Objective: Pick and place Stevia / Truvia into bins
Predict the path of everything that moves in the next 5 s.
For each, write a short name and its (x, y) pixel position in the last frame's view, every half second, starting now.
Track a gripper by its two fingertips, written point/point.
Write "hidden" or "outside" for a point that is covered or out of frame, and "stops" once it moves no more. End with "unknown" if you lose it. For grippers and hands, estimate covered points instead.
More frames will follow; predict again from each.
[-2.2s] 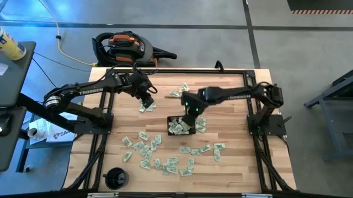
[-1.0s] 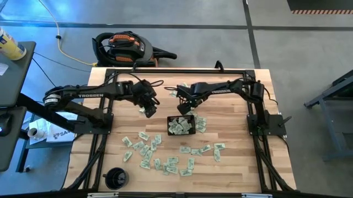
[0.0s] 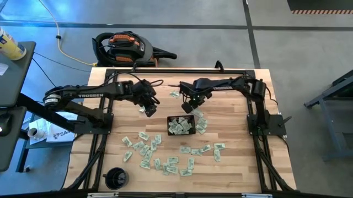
green sweetener packet: (190, 111) hidden hidden (186, 128) stops
robot's left gripper: (155, 103)/(157, 107) (155, 103)/(157, 107) (155, 104)/(157, 108) (153, 105)/(155, 109) (146, 99)/(149, 103) (151, 100)/(154, 103) (152, 101)/(155, 103) (158, 98)/(158, 99) (178, 112)/(178, 112) (176, 119)/(176, 123) (157, 103)/(159, 108)
robot's right gripper: (194, 107)/(196, 106) (191, 108)/(191, 108) (185, 122)/(186, 121) (202, 126)/(206, 120) (204, 131)/(208, 125) (215, 134)/(221, 129) (213, 134)/(219, 129) (213, 133)/(218, 128) (213, 130)/(220, 127) (213, 126)/(220, 124) (211, 126)/(218, 124)

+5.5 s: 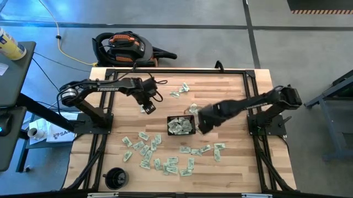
green sweetener packet: (220, 146) hidden hidden hidden hidden hidden hidden hidden hidden hidden (188, 125)
robot's left gripper: (148, 104)/(151, 108) (151, 103)/(153, 107) (151, 104)/(153, 107) (151, 104)/(153, 107) (150, 103)/(152, 106) (144, 104)/(146, 108) (148, 101)/(151, 105) (148, 105)/(151, 108) (149, 104)/(153, 108) (155, 107)/(155, 107) (176, 113)/(176, 113)
robot's right gripper: (208, 128)/(213, 124) (221, 149)/(224, 143) (220, 150)/(222, 144) (218, 140)/(218, 140) (195, 128)/(195, 127) (188, 130)/(190, 127) (190, 123)/(195, 117) (191, 122)/(196, 116) (192, 121)/(197, 115) (194, 116)/(199, 111) (207, 115)/(212, 111)

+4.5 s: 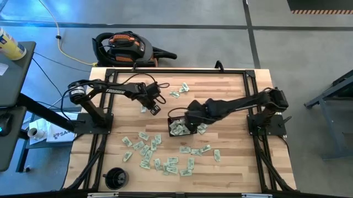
black plastic basket: (182, 126) (182, 126) (180, 126) (178, 126) (176, 126) stops
green sweetener packet: (186, 129) (186, 129) hidden hidden hidden (179, 129) stops
robot's left gripper: (155, 107)/(155, 107) (176, 113)/(176, 113) (176, 126)/(177, 127) (179, 125)/(179, 128) (177, 123)/(177, 125) (174, 123)/(174, 125) (175, 118)/(175, 125) (168, 119)/(169, 125) (172, 124)/(172, 124) (169, 125)/(169, 125) (172, 122)/(172, 123)
robot's right gripper: (194, 116)/(199, 111) (207, 115)/(212, 111) (207, 120)/(213, 117) (207, 120)/(212, 117) (208, 119)/(213, 116) stops

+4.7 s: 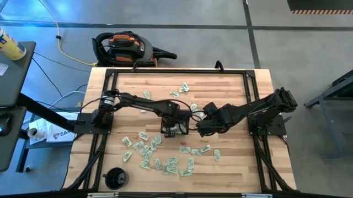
robot's left gripper: (170, 124)/(170, 124) (170, 121)/(170, 121) (171, 119)/(171, 119) (166, 118)/(166, 119) (166, 121)/(166, 121) (164, 125)/(164, 125) (161, 125)/(161, 126) (169, 122)/(169, 123) (168, 122)/(168, 124) (177, 119)/(177, 120) (165, 124)/(165, 124)

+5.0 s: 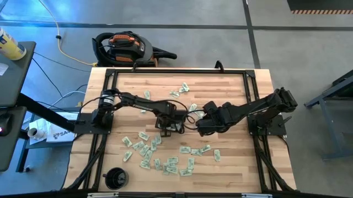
robot's left gripper: (165, 124)/(165, 124) (176, 118)/(176, 119) (176, 120)/(176, 122) (179, 113)/(179, 115) (166, 110)/(167, 112) (163, 105)/(164, 106) (154, 106)/(154, 107) (144, 102)/(146, 103) (145, 100)/(146, 101) stops
robot's right gripper: (208, 115)/(214, 112) (208, 115)/(214, 112) (209, 116)/(214, 112) (211, 116)/(217, 113) (215, 123)/(220, 119) (208, 137)/(213, 134) (198, 134)/(202, 130) (189, 90)/(194, 88) (182, 85)/(189, 80) (182, 86)/(188, 82) (183, 88)/(188, 86)

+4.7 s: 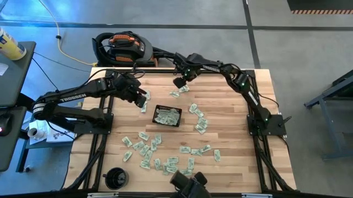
robot's left gripper: (145, 99)/(146, 100) (145, 99)/(146, 100) (144, 99)/(146, 100) (144, 99)/(145, 100) (142, 100)/(143, 101) (138, 101)/(139, 102) (140, 102)/(142, 103) (142, 98)/(145, 101) (144, 95)/(150, 98) (145, 95)/(150, 98) (151, 93)/(152, 93)
robot's right gripper: (183, 85)/(187, 82) (183, 88)/(188, 85) (185, 86)/(187, 85) (181, 84)/(181, 84) (171, 114)/(171, 112) (188, 105)/(191, 97) (191, 96)/(194, 89) (196, 96)/(198, 90) (195, 87)/(198, 81) (194, 87)/(197, 80) (192, 91)/(194, 85)

